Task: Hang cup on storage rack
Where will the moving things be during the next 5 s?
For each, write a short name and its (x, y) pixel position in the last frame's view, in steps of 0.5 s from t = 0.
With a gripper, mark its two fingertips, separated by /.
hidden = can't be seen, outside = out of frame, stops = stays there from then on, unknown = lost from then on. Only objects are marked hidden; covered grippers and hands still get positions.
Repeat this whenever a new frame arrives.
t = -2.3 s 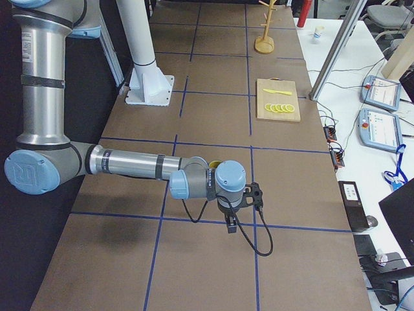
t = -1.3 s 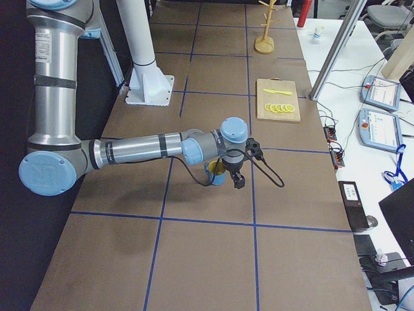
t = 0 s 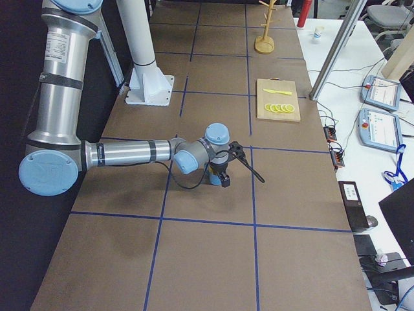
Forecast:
blue cup with yellow interior: (216, 173) (216, 173) (214, 173) (214, 162) (217, 136) (221, 110) (222, 96) (222, 90) stops
robot's right gripper: (215, 170)/(224, 186) (211, 176)/(219, 191) (214, 180)/(217, 185) (218, 178)/(218, 179) (224, 156)/(224, 157) (225, 119)/(225, 119) (220, 91)/(220, 92) (220, 90)/(220, 90) (223, 86)/(221, 92) (228, 74)/(226, 85) (240, 93)/(242, 106)

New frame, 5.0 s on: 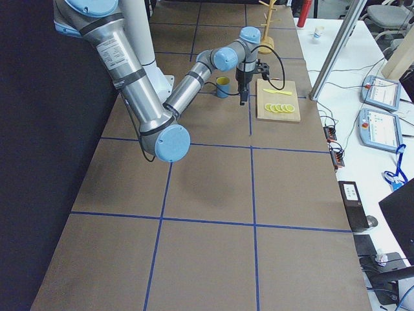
robot's left gripper: outside outside outside outside outside/(234, 4) (242, 15)/(232, 18) (242, 35)/(232, 38) (231, 60)/(219, 64) (225, 75)/(213, 79) (227, 79)/(215, 83) (225, 84)/(218, 87)
robot's right gripper: (240, 93)/(242, 106) (243, 129)/(249, 144) (224, 171)/(229, 190) (204, 196)/(207, 218) (202, 198)/(204, 220) (203, 197)/(205, 220) stops

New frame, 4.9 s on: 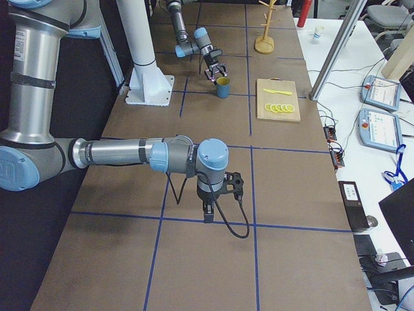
blue cup with yellow interior: (223, 87) (224, 88) (228, 81) (234, 71) (254, 49) (268, 32) (276, 22) (284, 11) (286, 8) (284, 9) (283, 11)
robot's left gripper: (226, 82)/(217, 86) (222, 86)/(219, 87) (222, 84)/(220, 85) (228, 72)/(227, 72) (245, 52)/(246, 49) (263, 31)/(264, 27) (273, 18)/(275, 14) (281, 9)/(283, 6) (282, 5)/(284, 2) (281, 7)/(282, 4) (278, 10)/(280, 7)

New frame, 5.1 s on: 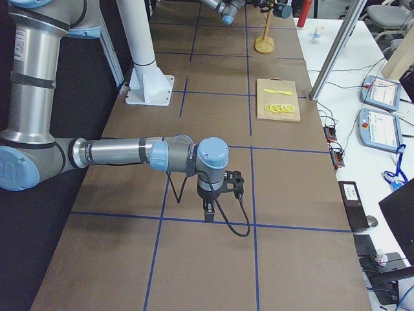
blue cup with yellow interior: (282, 11) (279, 12) (276, 13) stops
robot's left gripper: (278, 11)/(279, 7) (273, 11)/(275, 8) (271, 12)/(273, 9) (271, 12)/(273, 9) (270, 14)/(273, 7) (266, 16)/(273, 2) (259, 10)/outside (248, 10)/outside (245, 14)/(248, 3) (244, 16)/(243, 12) (250, 7)/(246, 9)

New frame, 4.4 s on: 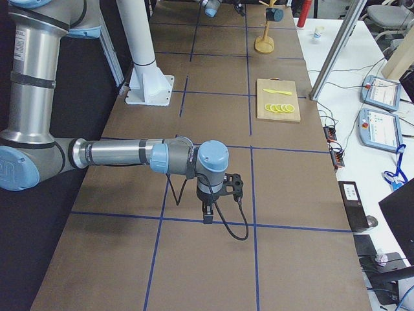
robot's left gripper: (244, 16)/(243, 11) (249, 9)/(245, 9) outside/(250, 4) outside outside/(241, 0) outside/(232, 2) outside/(228, 3) stops

